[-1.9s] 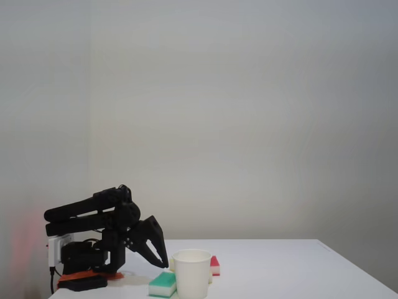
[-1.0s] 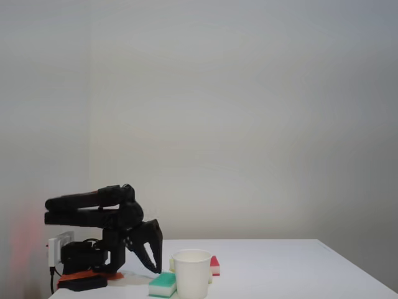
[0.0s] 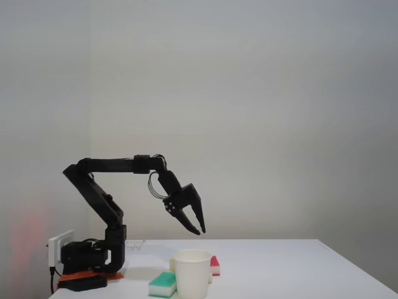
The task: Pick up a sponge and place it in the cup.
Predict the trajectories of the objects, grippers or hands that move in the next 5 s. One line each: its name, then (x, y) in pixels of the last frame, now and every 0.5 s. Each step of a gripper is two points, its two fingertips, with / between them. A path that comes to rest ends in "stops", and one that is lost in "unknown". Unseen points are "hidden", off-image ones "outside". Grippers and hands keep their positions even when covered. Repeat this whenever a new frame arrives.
yellow sponge: (182, 265) (182, 265) (182, 265) (182, 265) (182, 265) (184, 264) (192, 258) (199, 251) (204, 242) (201, 220) (194, 220)
red sponge: (210, 266) (210, 266) (210, 266) (210, 266) (210, 266) (211, 266) (213, 266) (216, 267) stops
black robot gripper: (199, 234)/(205, 232) (192, 243)/(200, 241) (182, 253)/(196, 250) (168, 263)/(195, 255) (172, 265)/(201, 257) (170, 265)/(199, 259) (180, 258)/(202, 253) (189, 251)/(205, 247) (196, 240)/(206, 237) (192, 218)/(203, 214) (185, 218)/(197, 214)

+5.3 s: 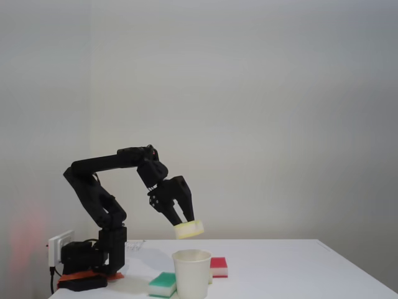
yellow sponge: (189, 229) (186, 241) (184, 252) hidden hidden hidden hidden hidden hidden hidden hidden
black robot gripper: (179, 227)/(192, 223) (173, 239)/(196, 231) (167, 251)/(201, 239) (192, 238)/(204, 233) (182, 230)/(187, 228) (172, 255)/(175, 253) (169, 263)/(172, 261) (167, 264)/(170, 263) (165, 266)/(168, 265) stops

